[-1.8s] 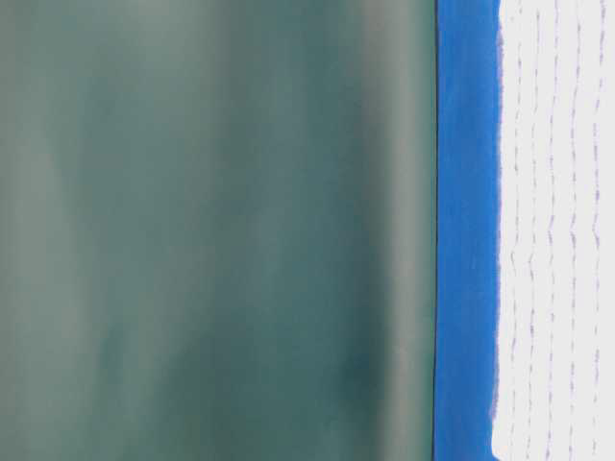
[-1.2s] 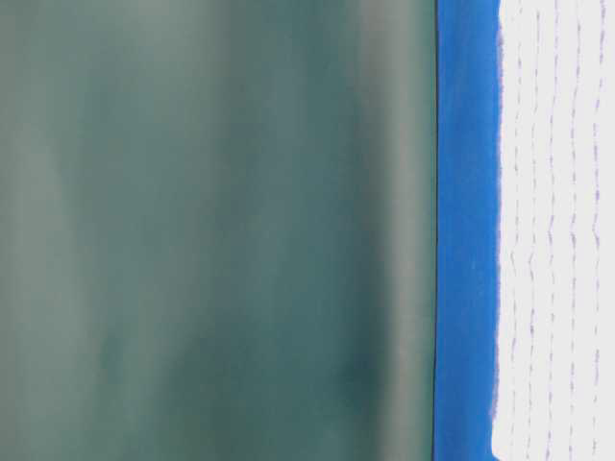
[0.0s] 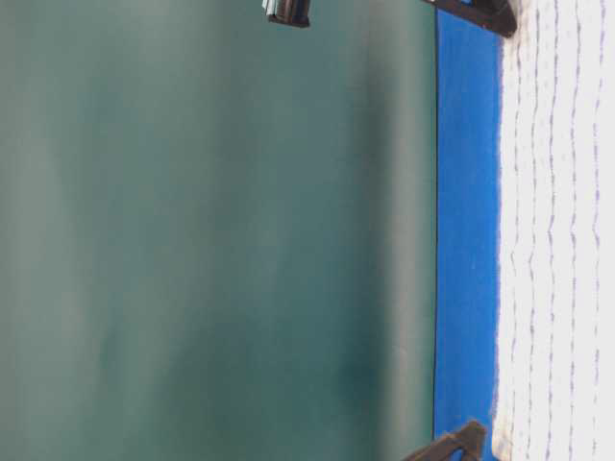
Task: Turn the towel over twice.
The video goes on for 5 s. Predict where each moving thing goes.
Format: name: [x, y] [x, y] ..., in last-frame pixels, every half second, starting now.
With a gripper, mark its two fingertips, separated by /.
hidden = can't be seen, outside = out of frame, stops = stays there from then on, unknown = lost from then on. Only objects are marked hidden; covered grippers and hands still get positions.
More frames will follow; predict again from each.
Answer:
blue and white checked towel: [559, 230] [559, 230] [546, 234] [482, 239] [388, 241] [332, 238] [358, 226] [446, 224] [550, 228] [556, 229] [557, 229]
left gripper: [482, 429]/[474, 424] [498, 441]/[492, 436] [466, 440]/[462, 435] [343, 415]/[338, 410] [229, 406]/[225, 401] [173, 426]/[167, 421] outside outside outside outside outside
right gripper: [510, 34]/[513, 29] [506, 36]/[509, 31] [479, 40]/[482, 35] [374, 54]/[378, 49] [257, 69]/[261, 64] [186, 52]/[189, 47] outside outside outside outside outside

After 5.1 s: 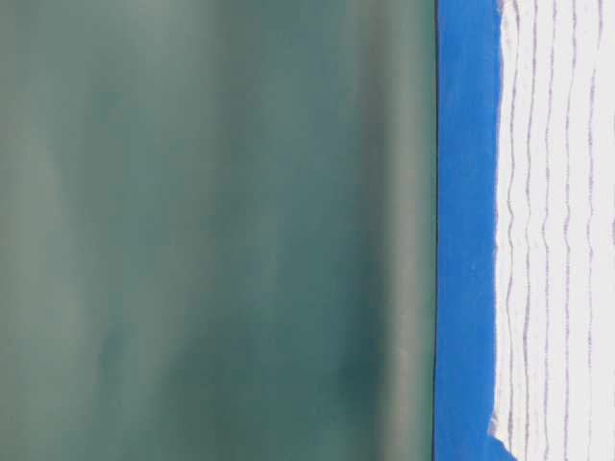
blue and white checked towel: [557, 229] [557, 229] [557, 229] [557, 229] [557, 229] [557, 229] [557, 229] [554, 230] [509, 236] [402, 231] [404, 230]
left gripper: outside outside outside [358, 427]/[334, 419] [389, 424]/[368, 416] [442, 419]/[427, 412] [494, 414]/[485, 408] [513, 420]/[507, 414] [401, 399]/[395, 394] [289, 376]/[284, 371] [286, 409]/[280, 405]
right gripper: outside outside outside [371, 26]/[352, 28] [396, 29]/[381, 29] [438, 33]/[431, 31] [481, 38]/[482, 34] [497, 40]/[501, 36] [403, 75]/[407, 69] [267, 95]/[270, 89] outside

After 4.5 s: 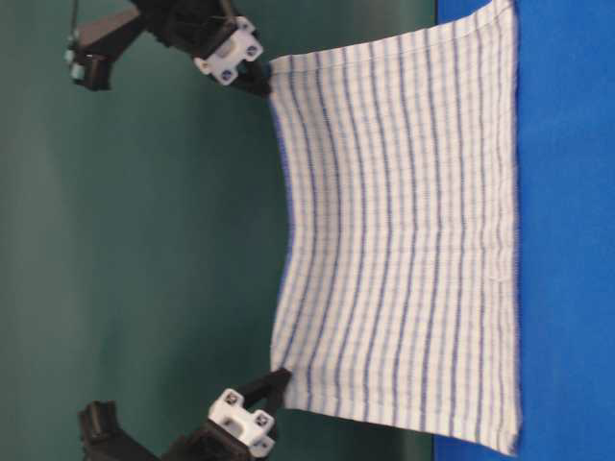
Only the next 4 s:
blue and white checked towel: [402, 230] [404, 230] [406, 229] [454, 233] [520, 235] [562, 234] stops
left gripper: [289, 376]/[283, 371] [286, 409]/[280, 405] [282, 442]/[277, 440] outside outside outside outside outside outside

